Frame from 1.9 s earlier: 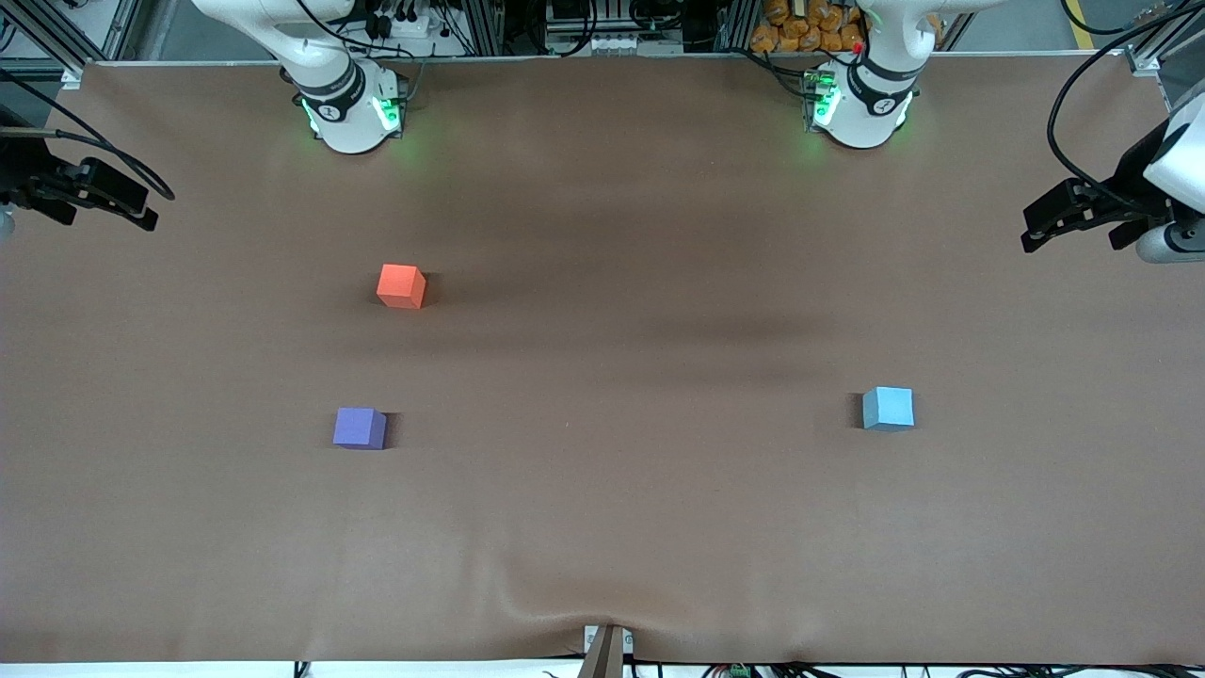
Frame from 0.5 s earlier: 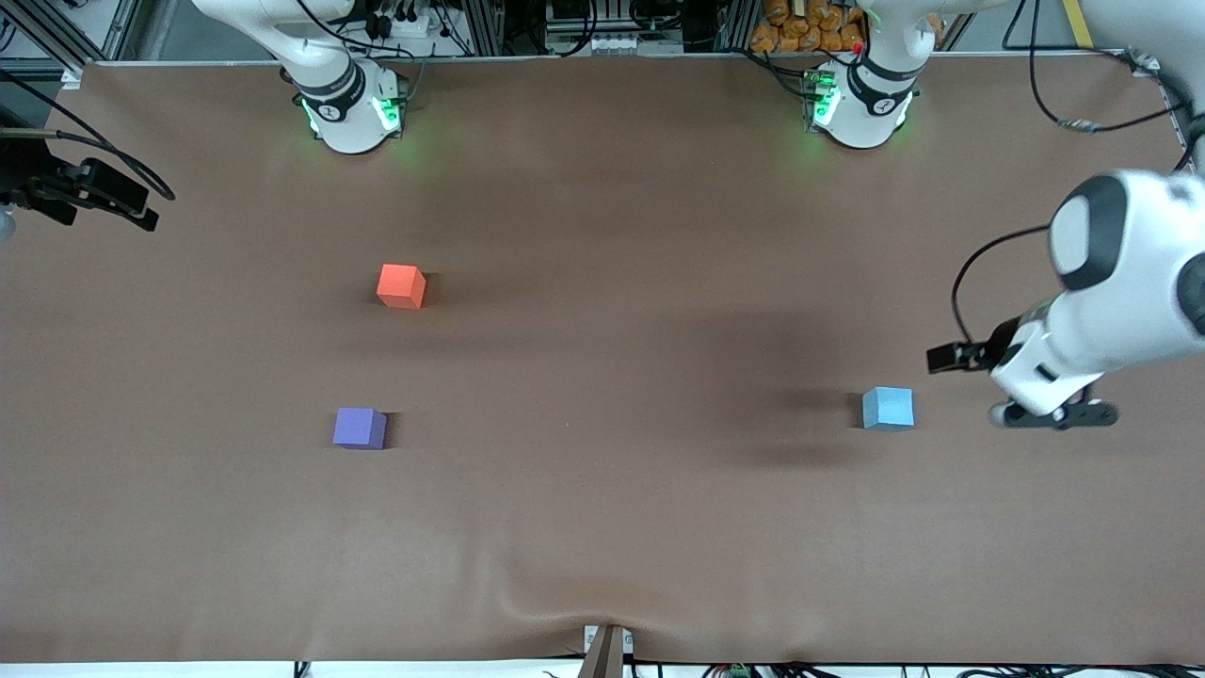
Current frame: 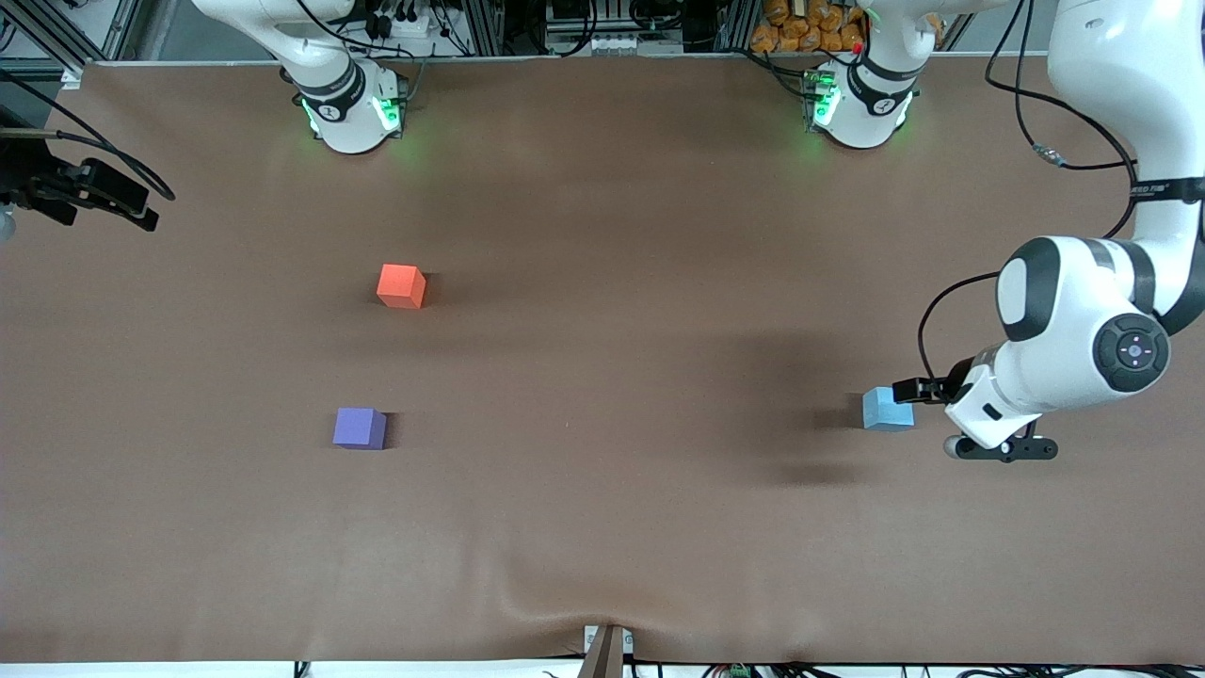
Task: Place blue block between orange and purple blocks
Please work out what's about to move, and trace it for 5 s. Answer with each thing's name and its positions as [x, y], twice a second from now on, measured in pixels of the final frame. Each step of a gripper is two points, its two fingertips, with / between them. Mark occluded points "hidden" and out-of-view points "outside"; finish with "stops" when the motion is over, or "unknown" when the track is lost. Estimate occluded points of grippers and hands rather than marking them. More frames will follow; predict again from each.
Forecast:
light blue block: [889, 409] [889, 409] [889, 409] [889, 409] [889, 409] [879, 410] [855, 414] [722, 402] hidden hidden hidden
robot's left gripper: [899, 398]/[956, 398] [883, 407]/[938, 407] [868, 411]/[921, 412] [860, 412]/[913, 414] [865, 410]/[917, 412] [868, 407]/[917, 408] [850, 412]/[880, 411] [705, 393]/[735, 394] [593, 369]/[622, 372] [576, 351]/[605, 356] [549, 342]/[599, 346]

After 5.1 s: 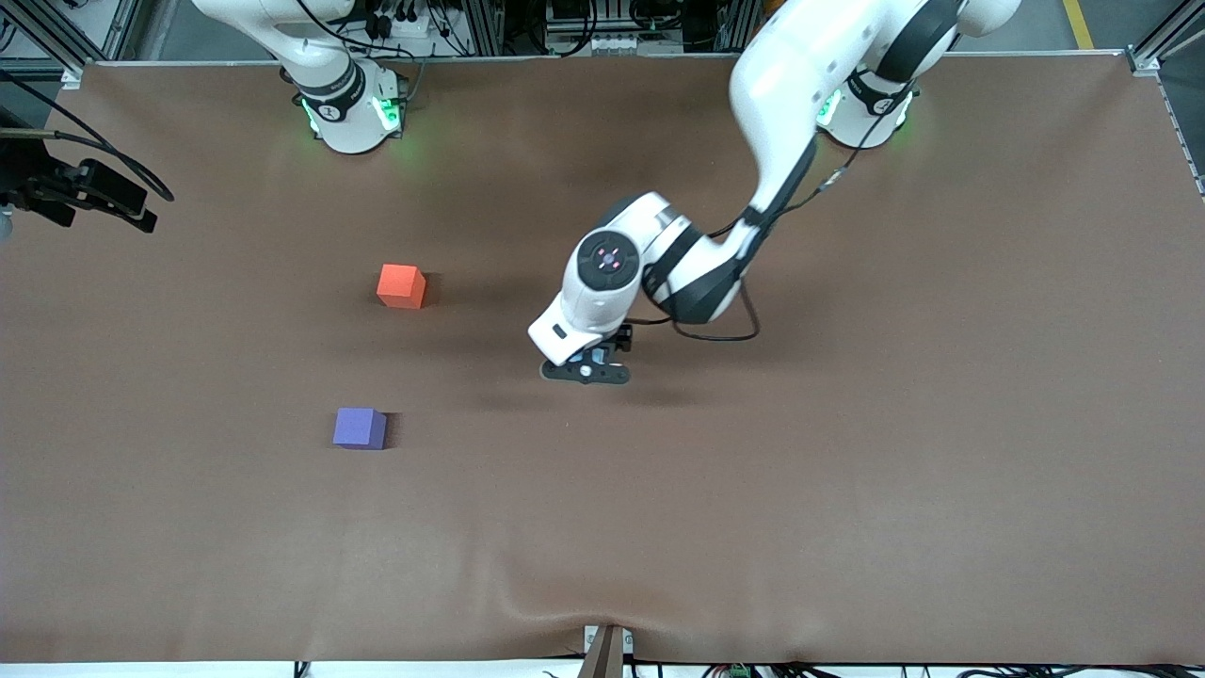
robot's left gripper: [551, 343]/[603, 347] [659, 356]/[723, 350] [828, 347]/[898, 325] [922, 335]/[996, 311] [985, 333]/[1060, 310] [1019, 305]/[1096, 288] [1021, 274]/[1096, 261] stops
robot's right gripper: [75, 220]/[151, 225] [85, 223]/[159, 227] [218, 303]/[289, 294] [357, 351]/[422, 332] [513, 361]/[566, 340] [546, 359]/[596, 350] [558, 343]/[608, 342] [566, 337]/[615, 342] [559, 353]/[607, 357] [569, 356]/[600, 358] [558, 372]/[588, 373]

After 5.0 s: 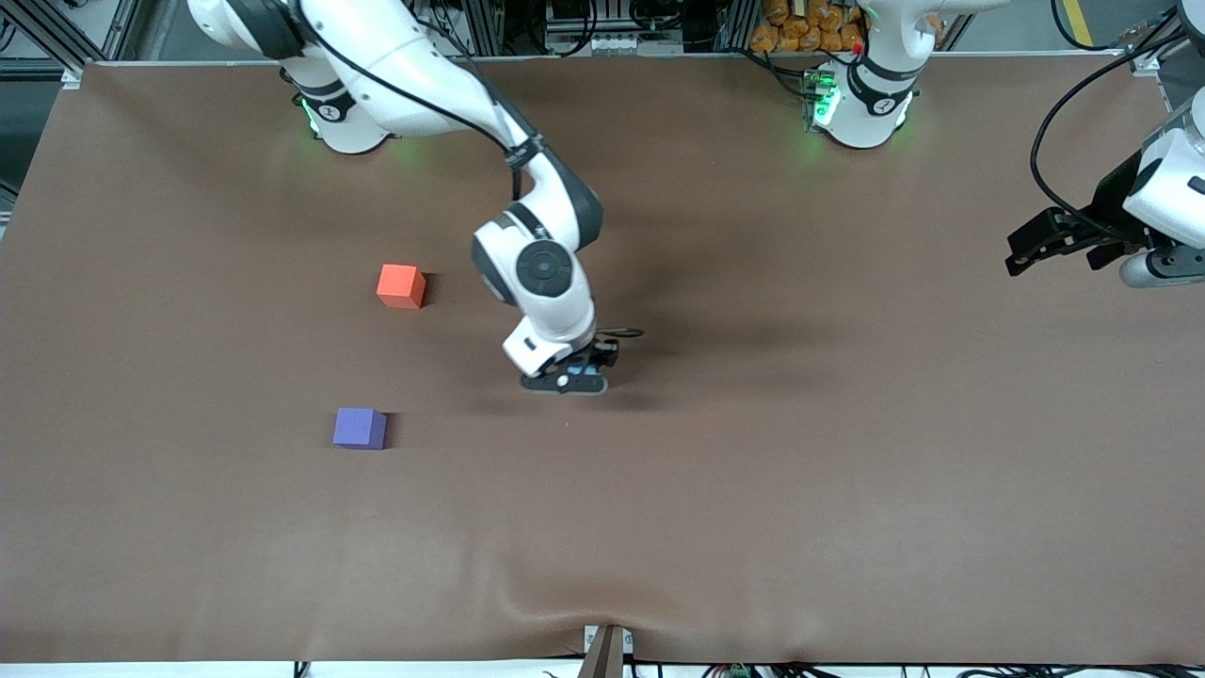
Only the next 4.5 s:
light blue block: [584, 356] [426, 399] [373, 360] [380, 343] [382, 352] stops
robot's left gripper: [1012, 270]/[1086, 264] [1011, 270]/[1085, 264] [994, 270]/[1068, 265] [989, 270]/[1062, 265] [992, 276]/[1066, 272] [995, 278]/[1068, 273] [1019, 281]/[1092, 273] [1031, 281]/[1103, 272] [1046, 264]/[1122, 256] [1050, 263]/[1127, 257]
robot's right gripper: [565, 368]/[595, 369] [413, 404]/[442, 404] [355, 363]/[383, 364] [362, 347]/[389, 347] [363, 358]/[391, 359] [340, 362]/[390, 363] [213, 329]/[275, 330] [100, 266]/[168, 266] [61, 225]/[132, 226] [57, 220]/[130, 220]

